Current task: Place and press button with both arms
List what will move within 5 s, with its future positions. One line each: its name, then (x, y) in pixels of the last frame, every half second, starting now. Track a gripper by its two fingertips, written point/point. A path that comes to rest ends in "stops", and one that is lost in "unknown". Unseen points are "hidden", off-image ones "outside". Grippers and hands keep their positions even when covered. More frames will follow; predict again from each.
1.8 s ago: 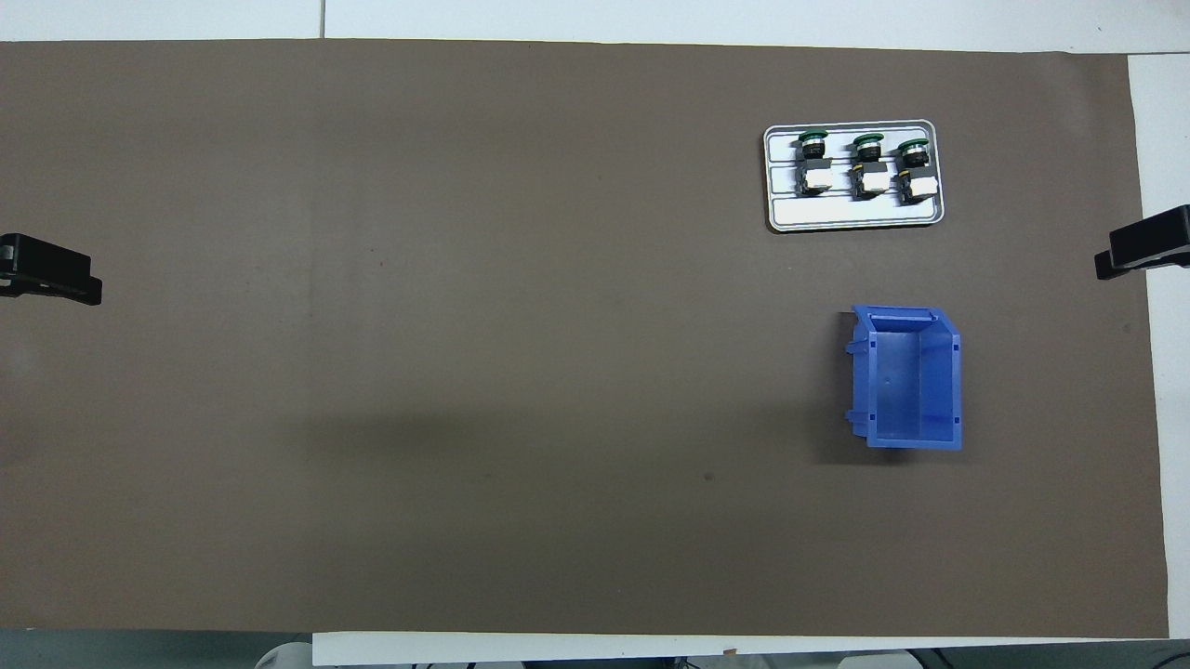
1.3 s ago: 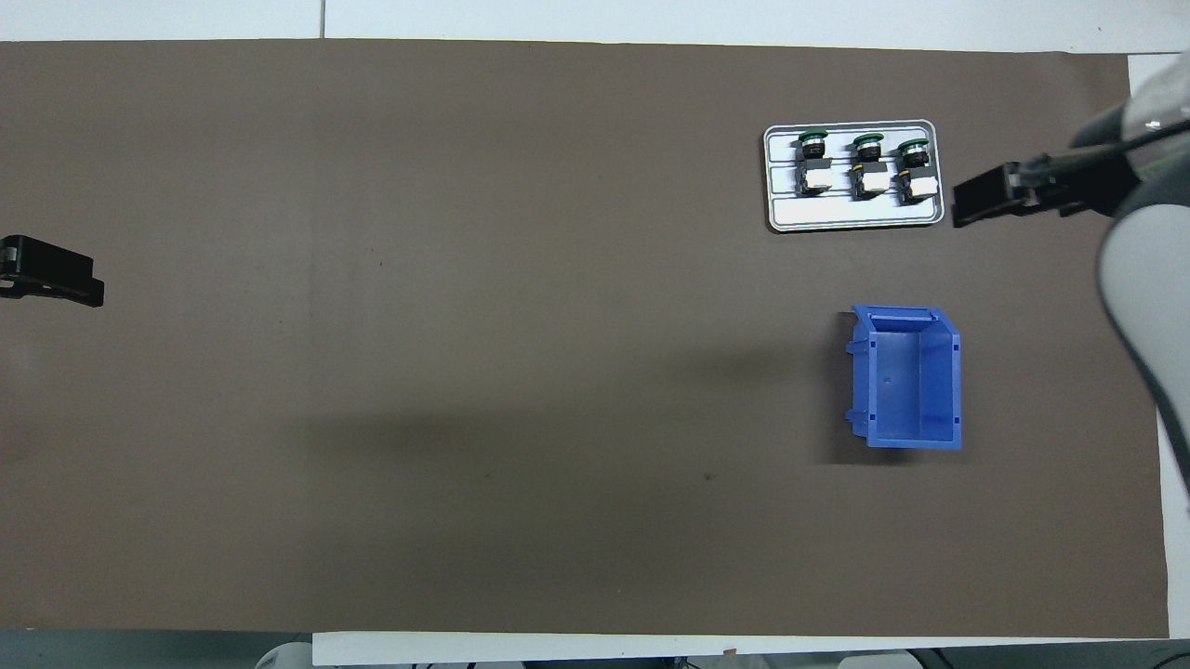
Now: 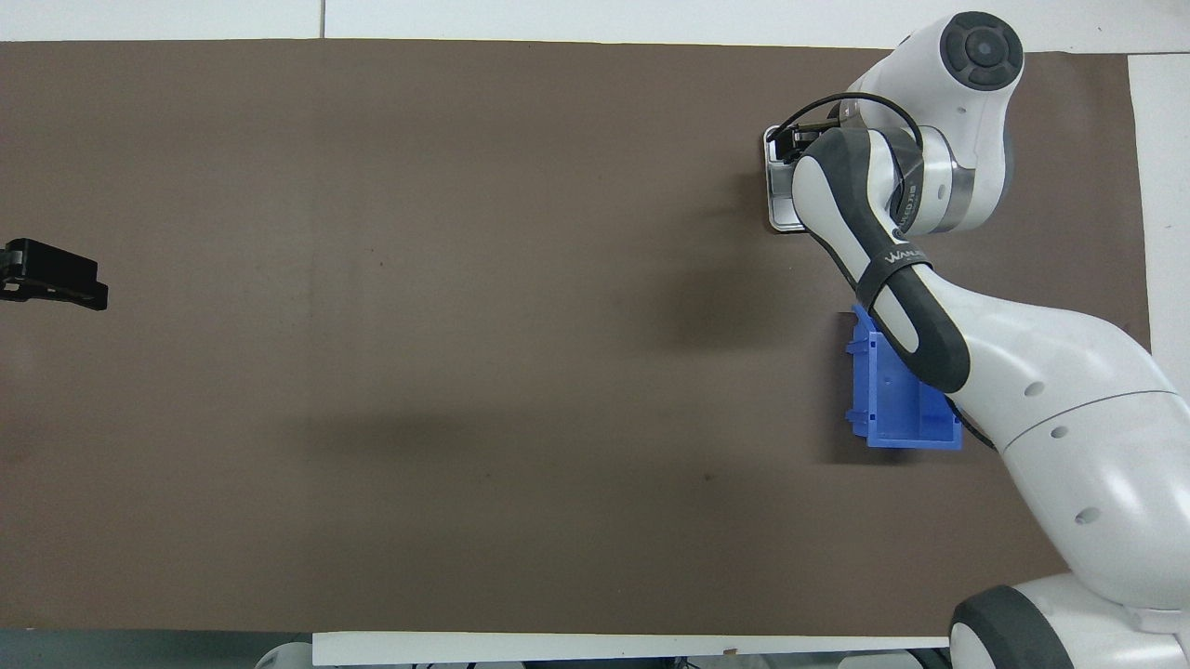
robot's right gripper: (849, 145)/(791, 150) (829, 165)/(800, 168) (831, 175)/(799, 175) (701, 275)/(668, 261) (646, 317)/(629, 291) (591, 328)/(585, 299) (583, 341)/(581, 306) (591, 326)/(589, 259) (797, 267)/(761, 192) (1043, 261)/(968, 197) outside/(1097, 263)

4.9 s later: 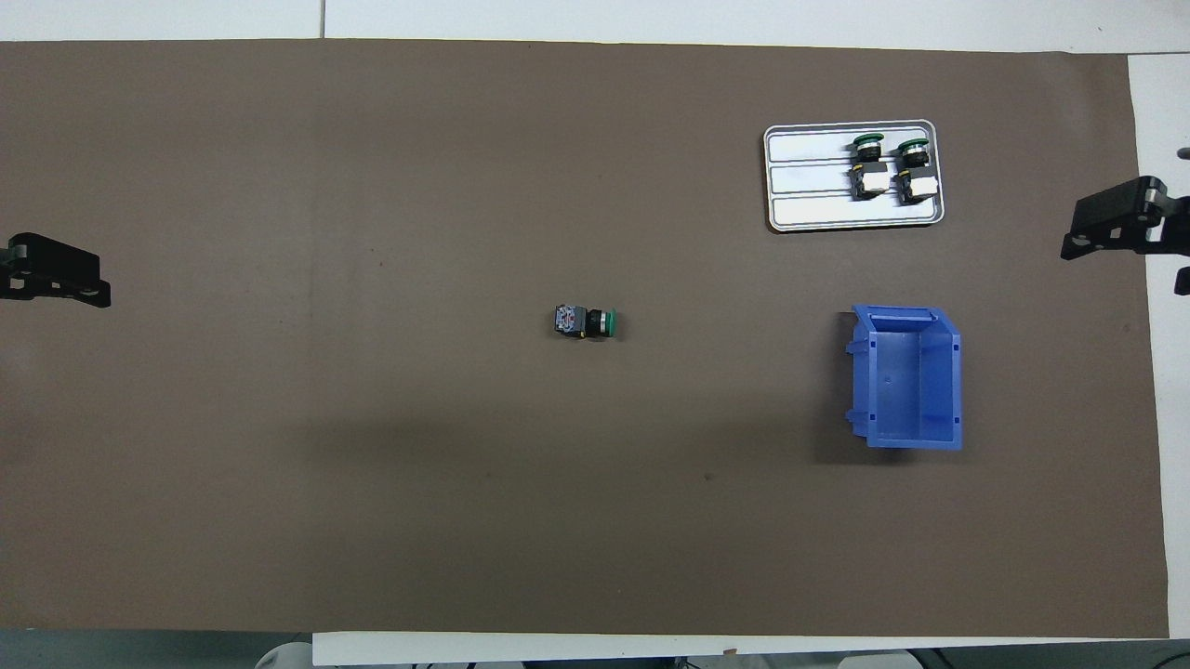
robot's left gripper: (96, 294)/outside (115, 296)/(8, 316) (213, 286)/(113, 319) (336, 277)/(259, 332) (455, 267)/(409, 336) (547, 285)/(528, 355) (584, 276)/(574, 343) (591, 280)/(583, 344) (593, 291)/(586, 343) (593, 300)/(589, 330) (594, 303)/(591, 325)
robot's right gripper: (1182, 278)/(1075, 248) outside/(1101, 274) outside/(1091, 280) outside/(1094, 288) stops

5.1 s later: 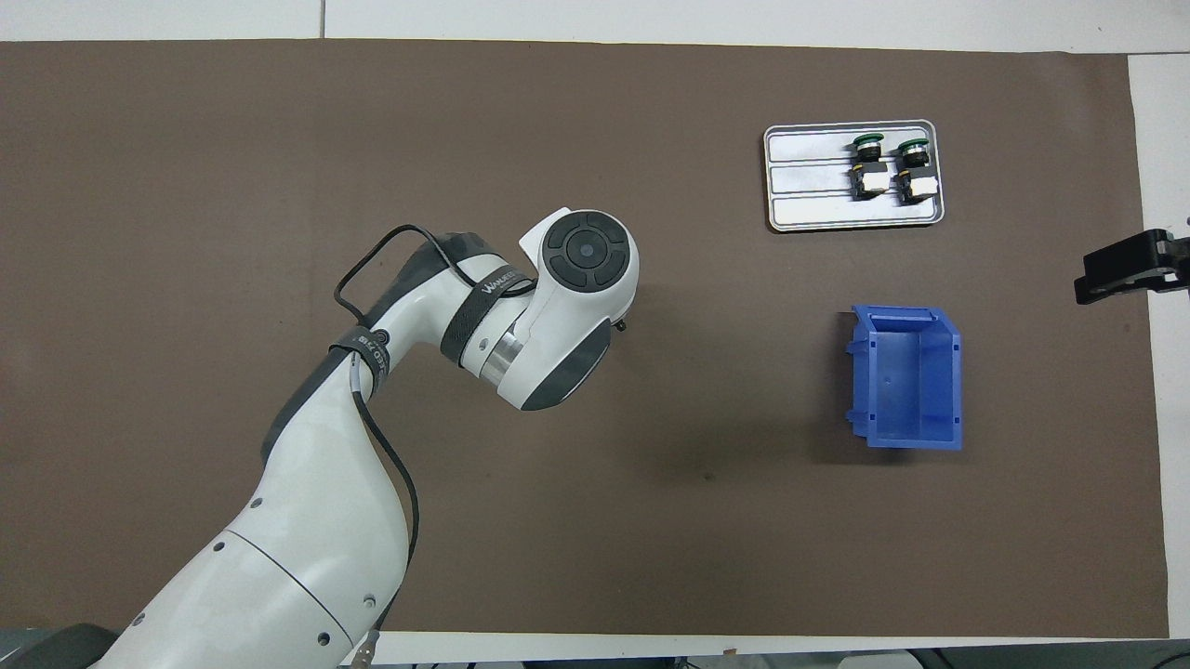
green-capped push button: hidden hidden (529, 283) (485, 278) (488, 277) (498, 277) (489, 283) (482, 290) (495, 297) (504, 308) (495, 307)
robot's left gripper: (594, 303)/(591, 325) (590, 291)/(587, 313) (521, 256)/(520, 281) (481, 263)/(478, 288) (483, 261)/(483, 287) (492, 259)/(497, 284) (488, 270)/(493, 294) (478, 273)/(485, 296) (490, 279)/(496, 302) (501, 292)/(506, 315) (489, 290)/(495, 313)

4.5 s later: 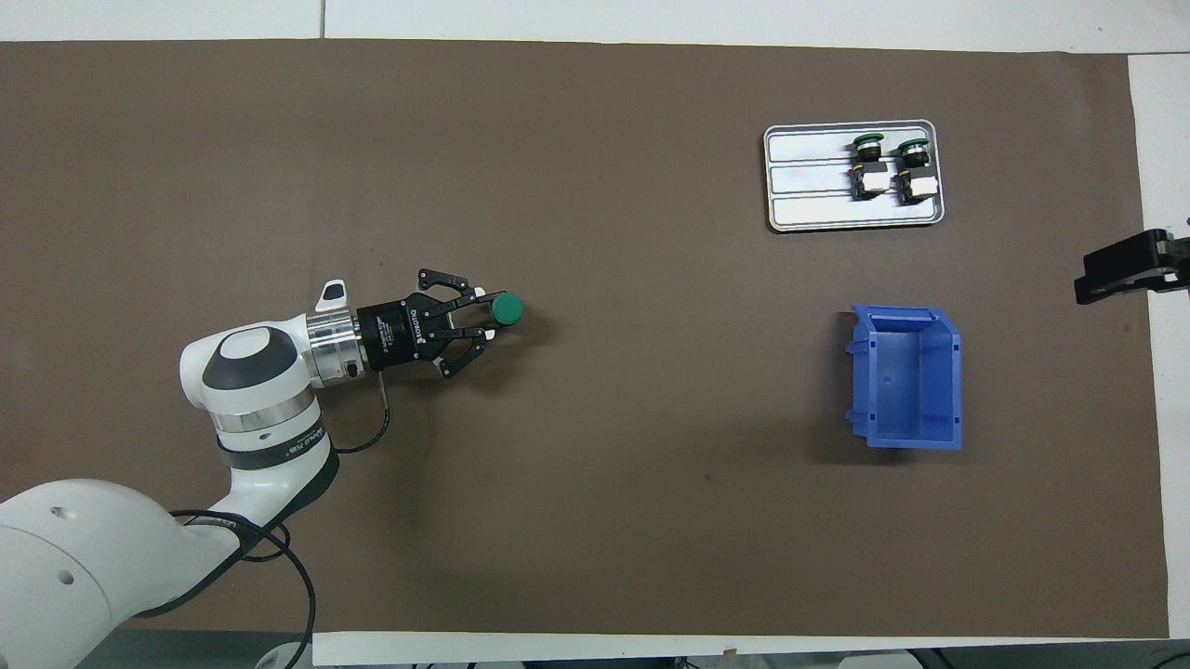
robot's left gripper: (501, 292)/(506, 315) (489, 290)/(495, 312) (491, 291)/(497, 314) (490, 291)/(496, 314) (481, 280)/(491, 318) (463, 262)/(483, 327) (457, 249)/(479, 315) (450, 237)/(473, 308) (439, 252)/(444, 325) (428, 250)/(405, 320) (402, 251)/(351, 303)

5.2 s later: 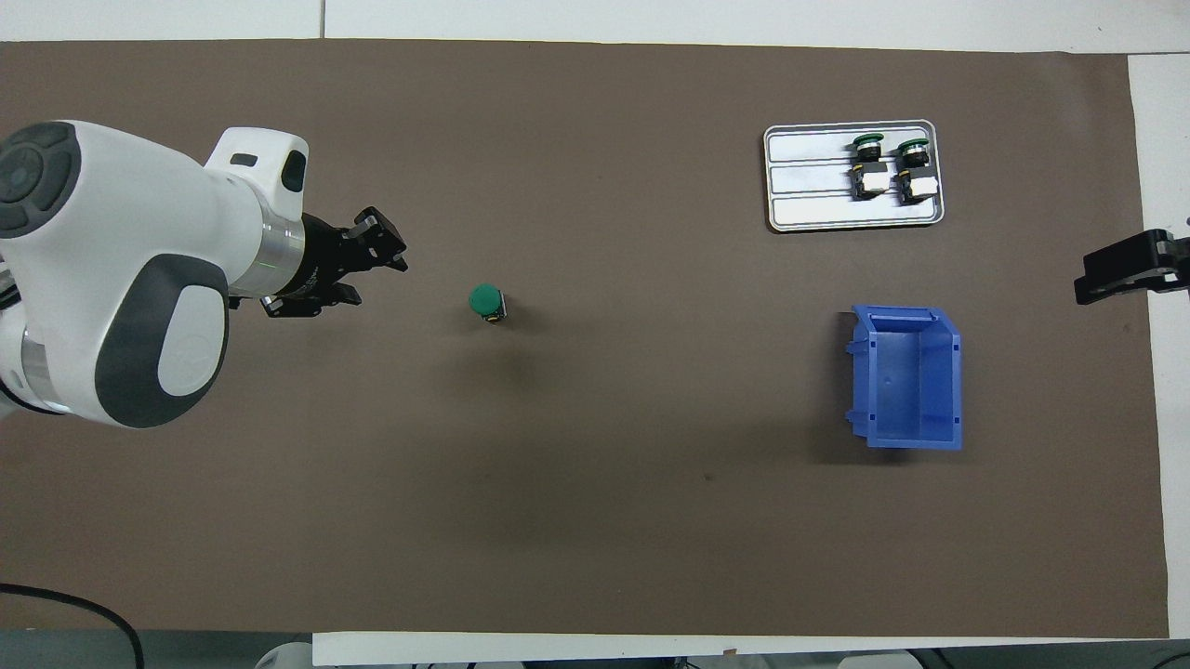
robot's left gripper: (398, 260)/(354, 292) (445, 278)/(430, 284) (476, 287)/(475, 287) (484, 298)/(483, 299) (483, 299)/(483, 299) (483, 300)/(482, 300) (483, 300)/(482, 300) (462, 277)/(453, 281) (394, 251)/(326, 276) (250, 254)/(170, 276) (144, 286)/(49, 300)
robot's right gripper: outside/(1086, 290) outside/(1086, 290) outside/(1086, 290) outside/(1086, 290) outside/(1086, 290) outside/(1086, 290) outside/(1086, 290) outside/(1086, 290) outside/(1086, 290) outside/(1086, 290) (1182, 313)/(1077, 315)

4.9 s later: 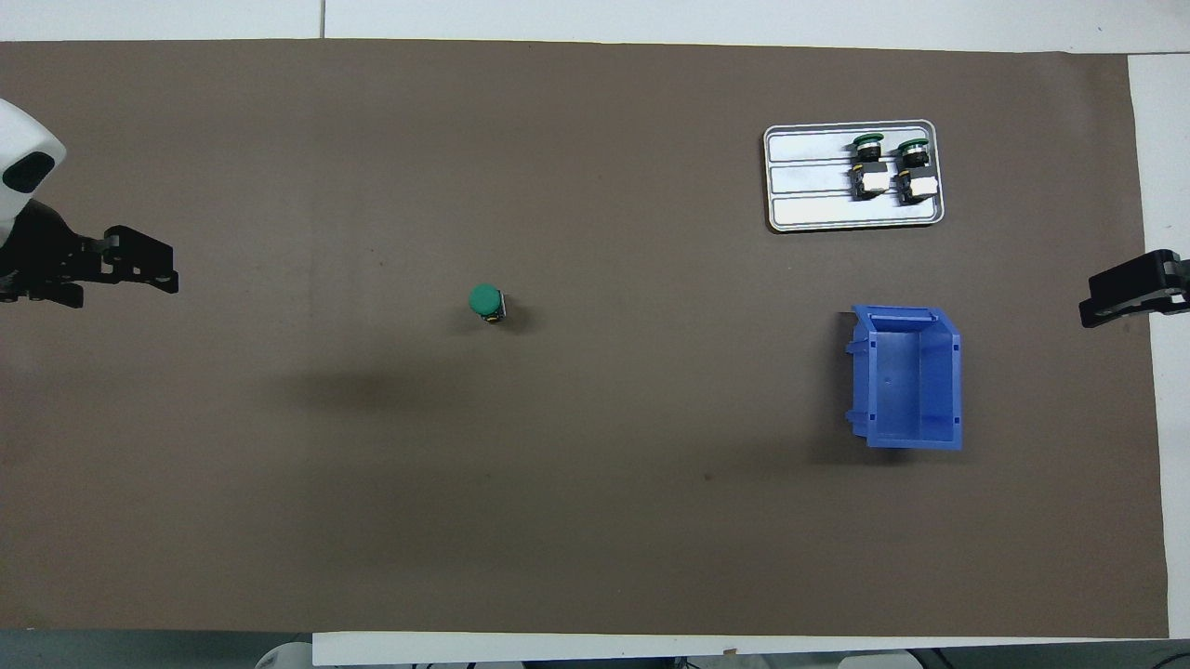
green-capped push button: (487, 303) (487, 303) (487, 303) hidden hidden hidden hidden (924, 308) (931, 329) (922, 343) (912, 348)
robot's left gripper: (169, 281)/(79, 295) (99, 289)/outside (93, 290)/outside (80, 299)/outside (60, 301)/outside (55, 297)/outside (48, 286)/outside (52, 284)/outside (67, 281)/outside stops
robot's right gripper: outside/(1091, 312) (983, 285)/(882, 293) (630, 287)/(538, 283) (526, 288)/(453, 287) (524, 296)/(458, 298) (506, 300)/(481, 301) (643, 239)/(616, 240) (901, 302)/(871, 305) (948, 336)/(921, 338) (919, 348)/(894, 349) (909, 351)/(884, 353)

